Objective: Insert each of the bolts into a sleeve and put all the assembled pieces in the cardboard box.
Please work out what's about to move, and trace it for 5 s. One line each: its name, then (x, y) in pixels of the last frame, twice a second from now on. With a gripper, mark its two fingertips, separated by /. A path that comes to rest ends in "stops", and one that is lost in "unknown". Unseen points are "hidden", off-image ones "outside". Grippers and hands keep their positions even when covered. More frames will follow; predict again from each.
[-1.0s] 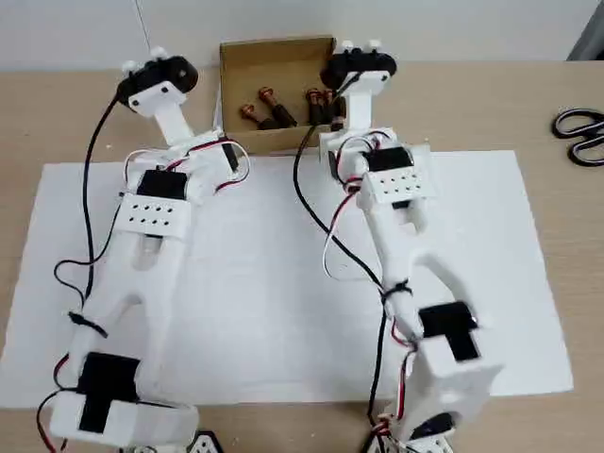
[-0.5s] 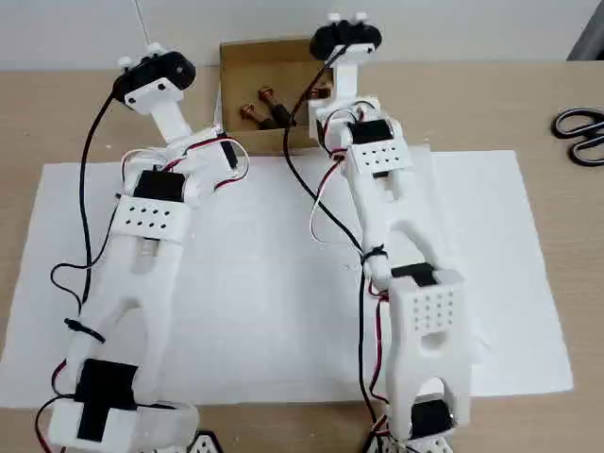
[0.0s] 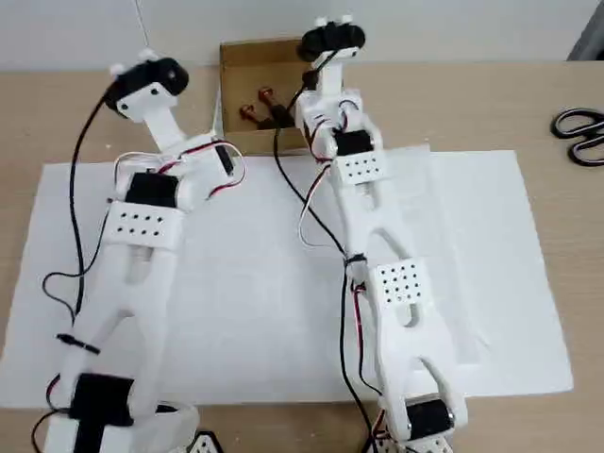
left gripper: (201, 160)/(209, 158) (194, 170)/(201, 169) (191, 177)/(199, 175) (191, 178)/(198, 176) (188, 153)/(196, 151) (182, 135)/(189, 134) (158, 139)/(165, 138) (122, 195)/(129, 193) (125, 267)/(132, 265) (119, 267)/(126, 265) (130, 266)/(137, 264)
right gripper: (304, 114)/(317, 111) (294, 117)/(307, 113) (289, 118)/(307, 113) (307, 107)/(325, 103) (324, 102)/(339, 99) (345, 89)/(356, 87) (367, 62)/(375, 60) (386, 112)/(394, 110) (393, 237)/(400, 235) (393, 274)/(400, 272) (392, 281)/(399, 279)

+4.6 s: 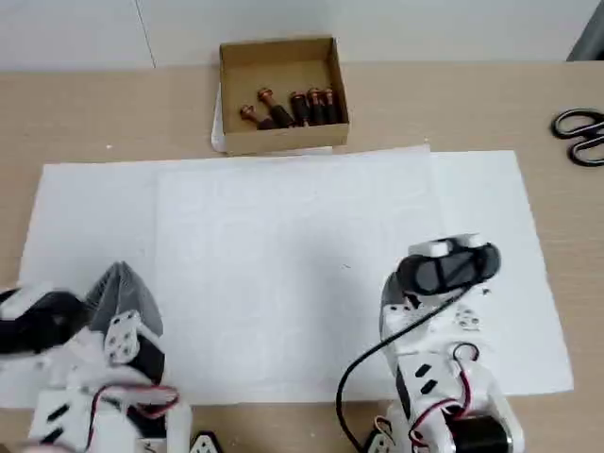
left gripper: (117, 263)/(124, 261) (133, 267)/(140, 265) (150, 270)/(157, 269) (166, 274)/(174, 273) stops
right gripper: (393, 277)/(400, 275) (392, 282)/(399, 281) (391, 288)/(398, 287) (390, 294)/(397, 293) stops

